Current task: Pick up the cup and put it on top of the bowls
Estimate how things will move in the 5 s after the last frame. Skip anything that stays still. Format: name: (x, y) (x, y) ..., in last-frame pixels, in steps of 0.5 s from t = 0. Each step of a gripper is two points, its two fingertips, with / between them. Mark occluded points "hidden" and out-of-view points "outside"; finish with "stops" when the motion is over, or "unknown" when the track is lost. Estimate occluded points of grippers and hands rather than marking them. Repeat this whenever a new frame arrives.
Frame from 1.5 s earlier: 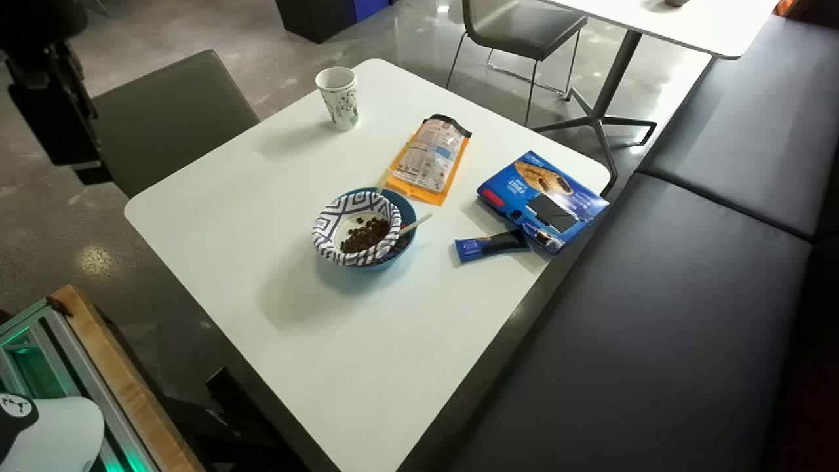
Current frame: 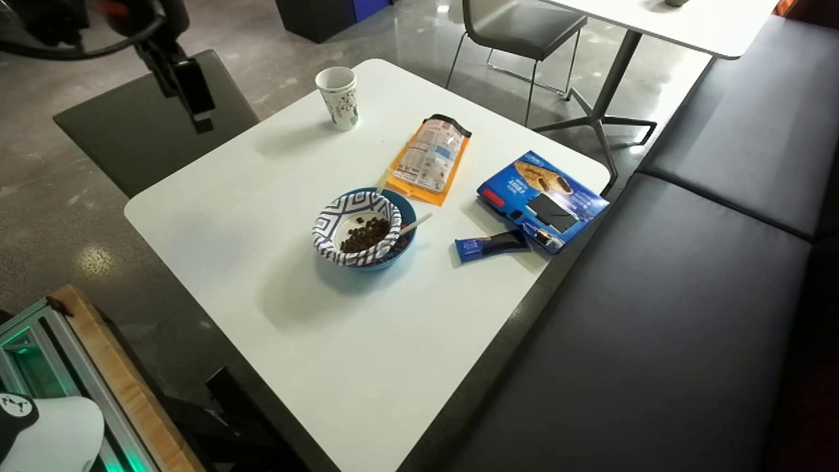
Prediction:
white patterned paper cup: (340, 98) (340, 98) (340, 98) (340, 98) (340, 98) (340, 98) (340, 98) (340, 98) (343, 96) (353, 92) (369, 88)
gripper: (208, 131)/(177, 99) (277, 84)/(242, 59) (320, 77)/(286, 56) (339, 85)/(307, 65) (339, 83)/(307, 63) (339, 91)/(310, 70) (351, 95)/(326, 73) (366, 98)/(344, 75) (366, 104)/(356, 94) (360, 94)/(359, 93) (380, 75)/(379, 74)

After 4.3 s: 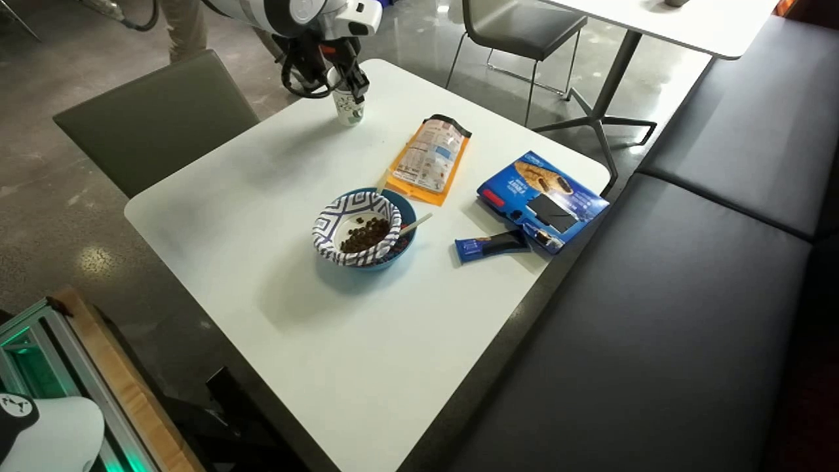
white patterned paper cup: (346, 93) (362, 90) (378, 87) (356, 109) (351, 134) (358, 148) (364, 162) (351, 183) (346, 198) (353, 214) (355, 214)
gripper: (361, 102)/(358, 99) (370, 81)/(369, 80) (385, 87)/(385, 85) (364, 115)/(363, 113) (363, 142)/(362, 140) (364, 144)/(363, 141) (380, 171)/(380, 169) (368, 198)/(368, 195) (361, 213)/(361, 211) (367, 232)/(367, 229) (367, 237)/(368, 231)

